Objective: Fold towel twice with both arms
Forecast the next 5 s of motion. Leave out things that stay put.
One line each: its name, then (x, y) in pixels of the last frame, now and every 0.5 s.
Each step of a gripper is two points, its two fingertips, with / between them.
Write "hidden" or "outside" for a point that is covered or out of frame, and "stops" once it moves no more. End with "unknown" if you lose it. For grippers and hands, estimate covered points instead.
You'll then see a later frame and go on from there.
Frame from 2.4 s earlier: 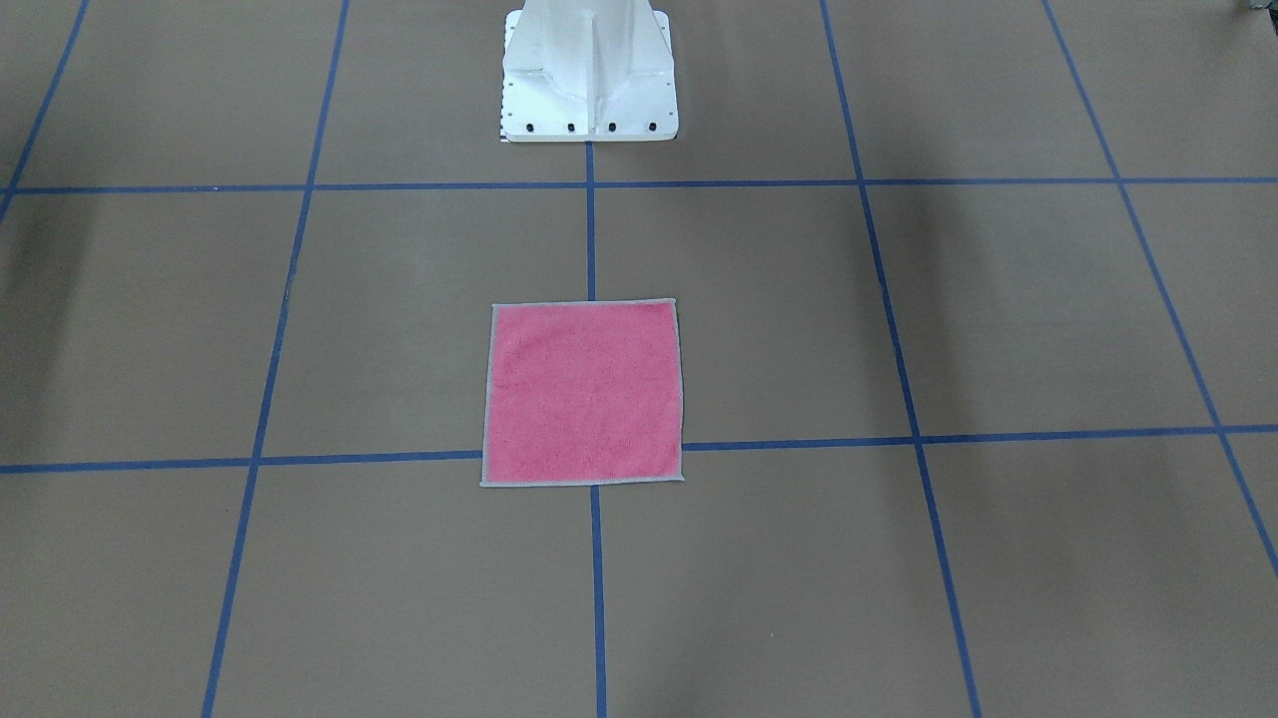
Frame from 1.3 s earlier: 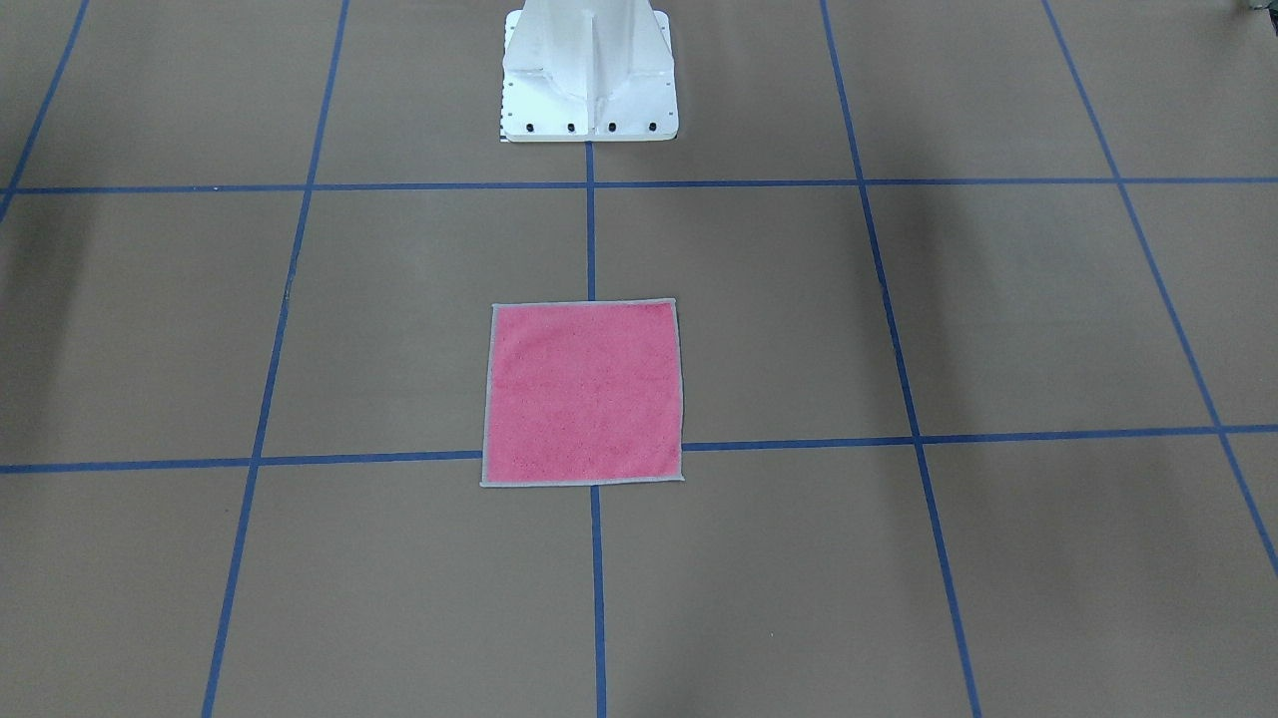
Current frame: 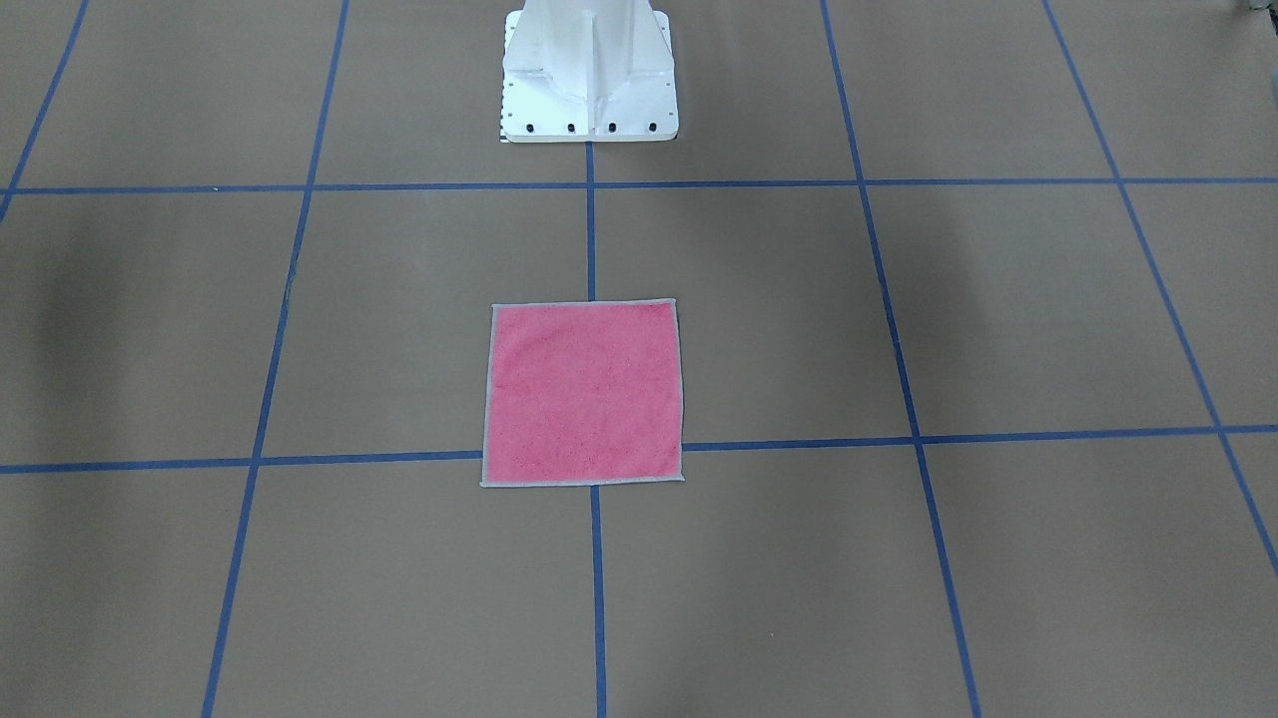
robot's left gripper: outside (1129, 356)/(1048, 348) (902, 330)/(833, 332) (740, 296)/(681, 307) (696, 299)/(639, 311) (691, 306)/(637, 317) (685, 305)/(637, 316) (671, 308)/(633, 316) (648, 310)/(646, 311) (632, 308)/(631, 309) (625, 325)/(624, 325)
robot's right gripper: outside outside (92, 432)/(5, 451) (156, 427)/(73, 441) (188, 413)/(107, 426) (199, 411)/(118, 425) (200, 412)/(119, 426) (200, 412)/(119, 426) (199, 412)/(118, 426) (207, 408)/(126, 423) (259, 382)/(181, 395)

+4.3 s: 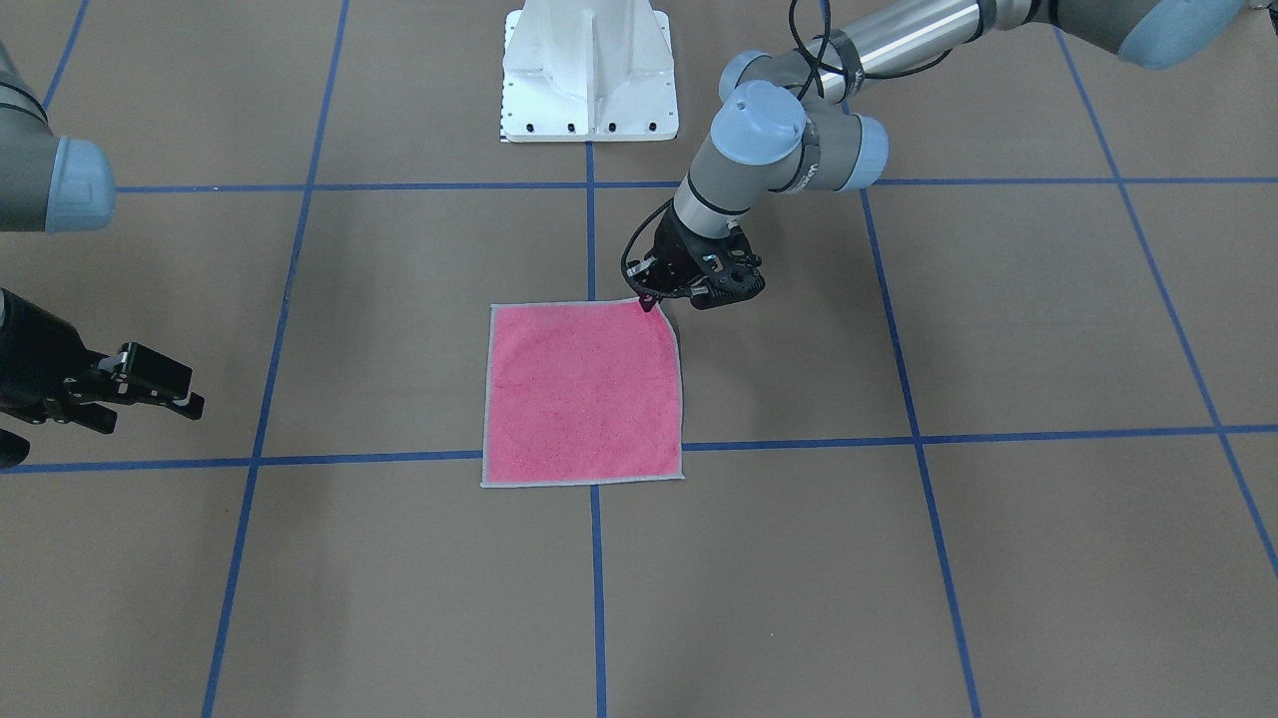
robot's left gripper: (643, 309)/(642, 309) (621, 314)/(620, 314) (636, 343)/(635, 343) (644, 353)/(643, 353) stops
robot's right gripper: (200, 411)/(119, 425) (233, 395)/(154, 409) (292, 366)/(215, 378) (363, 348)/(289, 355) (454, 333)/(387, 336) (487, 332)/(432, 316) (501, 331)/(454, 304) (522, 320)/(479, 292) (527, 319)/(492, 293) (522, 327)/(496, 304) (516, 319)/(507, 312)

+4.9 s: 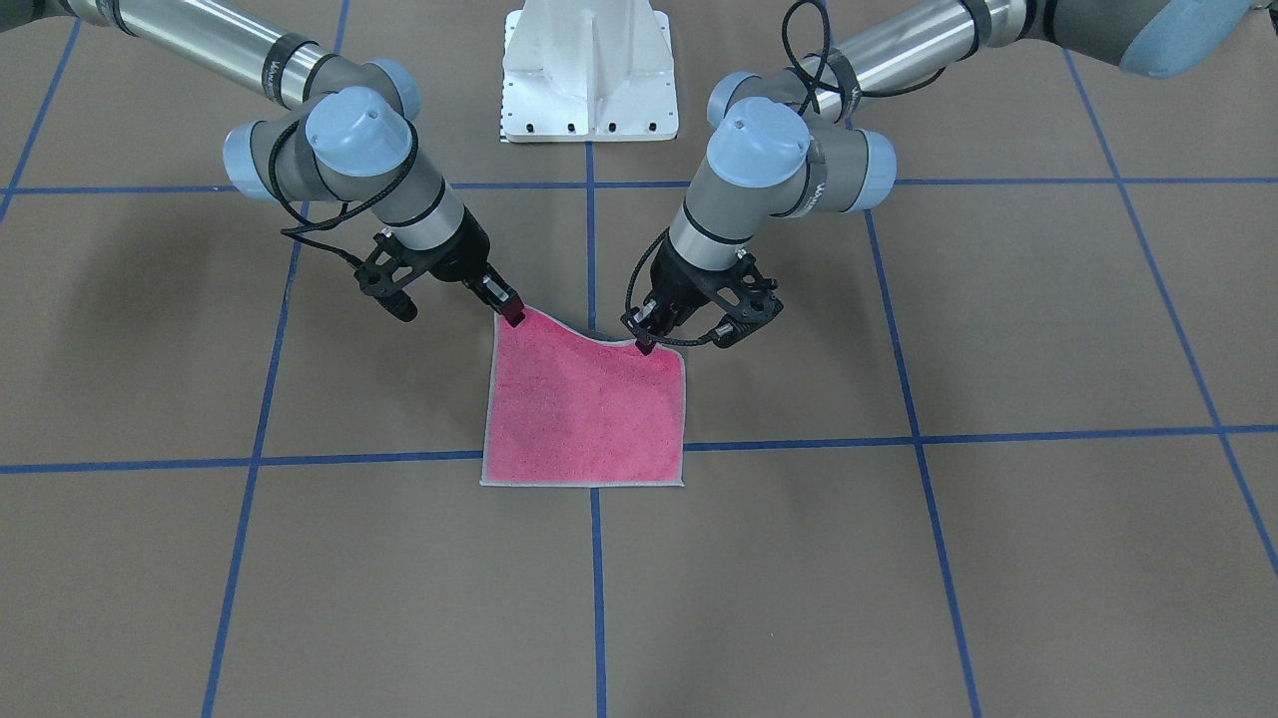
pink and grey towel: (583, 407) (584, 405) (585, 402) (586, 407) (589, 423) (589, 431) (589, 438) stops
robot's left gripper: (642, 351)/(642, 351) (642, 351)/(642, 351) (637, 336)/(636, 336) (644, 342)/(643, 342) (659, 372)/(659, 372) (668, 409)/(667, 410) (665, 432)/(664, 432) (664, 460)/(663, 460) (671, 467)/(670, 467) (672, 468)/(671, 468) (673, 459)/(656, 473)
robot's right gripper: (519, 323)/(502, 308) (511, 315)/(510, 315) (515, 311)/(515, 311) (503, 335)/(503, 335) (522, 367)/(522, 367) (505, 391)/(505, 391) (494, 412)/(494, 411) (500, 436)/(500, 436) (499, 449)/(498, 449) stops

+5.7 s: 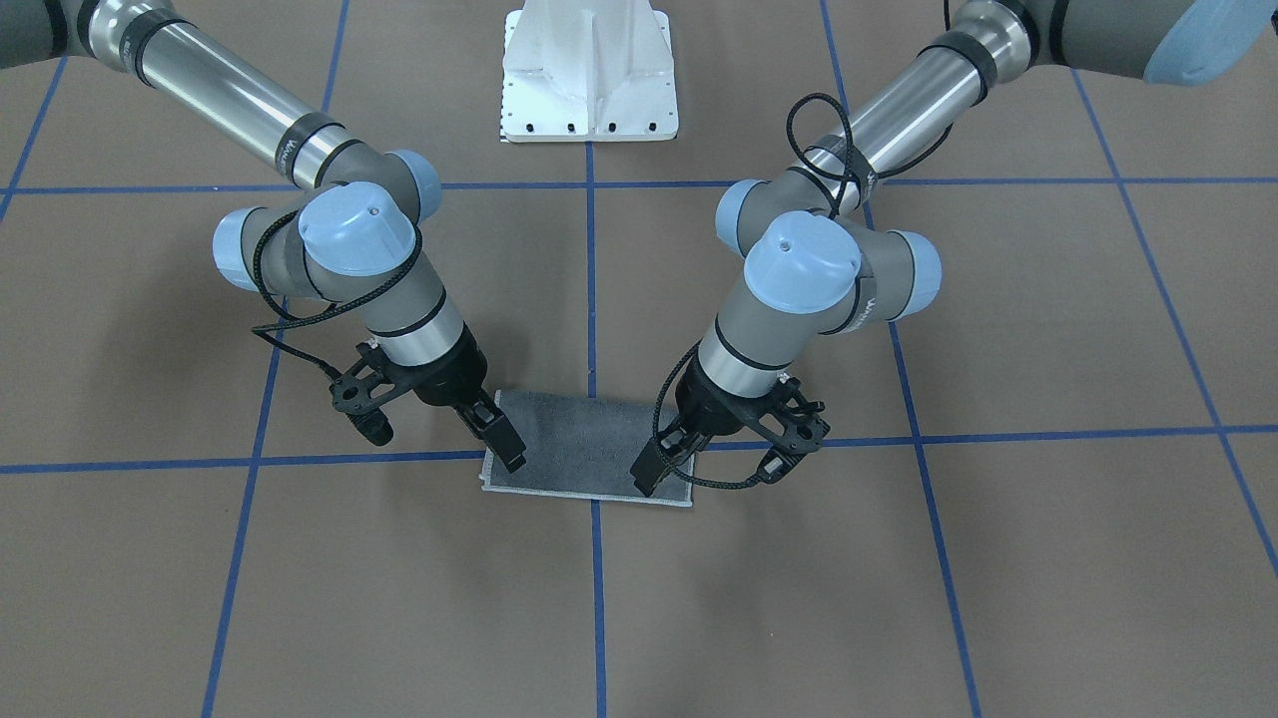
pink and grey towel: (589, 447) (589, 447) (589, 447) (589, 447) (589, 447) (589, 447) (585, 439) (578, 427) (587, 377) (598, 321) (603, 298)
robot's left gripper: (693, 449)/(644, 489) (763, 458)/(711, 501) (869, 453)/(820, 493) (877, 451)/(828, 491) stops
robot's right gripper: (516, 467)/(478, 426) (513, 451)/(463, 419) (521, 422)/(465, 393) (530, 408)/(479, 384) (520, 411)/(486, 395) (510, 412)/(492, 403) (503, 406)/(503, 406) (501, 368)/(500, 368) (527, 278)/(527, 278) (608, 215)/(608, 215) (631, 214)/(622, 213)

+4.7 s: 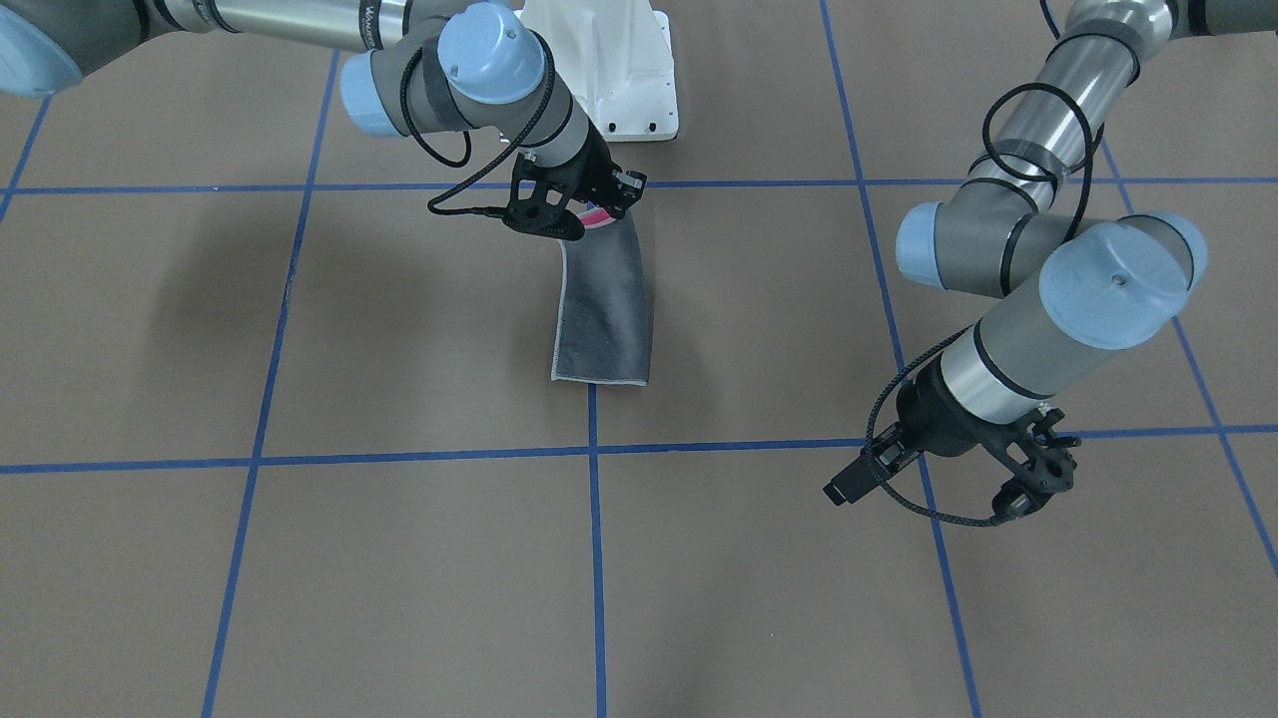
robot's left gripper: (881, 455)/(833, 495) (877, 453)/(828, 493) (803, 415)/(757, 457) (644, 312)/(596, 342) (632, 290)/(583, 314) (635, 297)/(586, 320) (641, 304)/(591, 326) (647, 313)/(597, 334) (655, 317)/(604, 339) (672, 288)/(622, 307) (666, 260)/(616, 275)
robot's right gripper: (621, 213)/(621, 213) (644, 216)/(612, 213) (562, 278)/(496, 264) (400, 378)/(332, 367) (379, 397)/(310, 387) stops

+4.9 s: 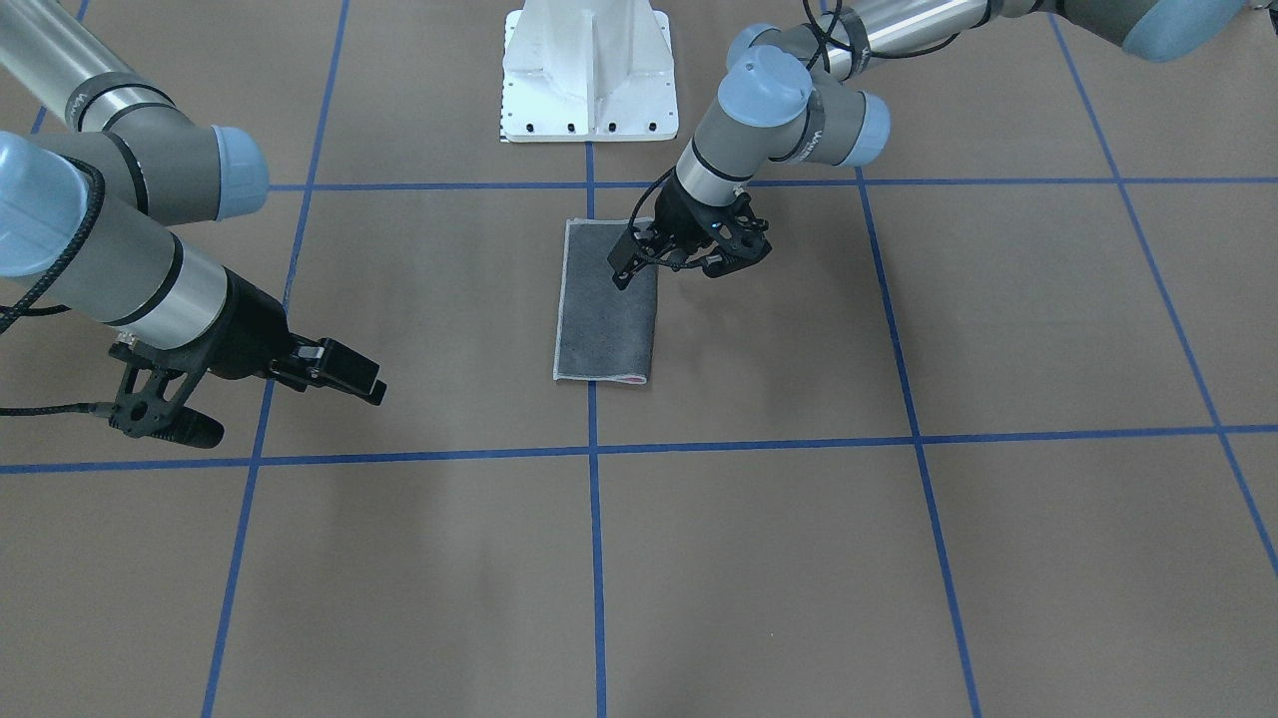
robot's left gripper: (667, 269)/(617, 285) (670, 240)/(621, 253) (663, 230)/(616, 242) (658, 232)/(616, 242) (659, 232)/(618, 243) (657, 233)/(619, 243) (650, 229)/(617, 237) (638, 229)/(621, 233) (625, 229)/(624, 229) (610, 221)/(609, 221) (598, 234)/(597, 234)

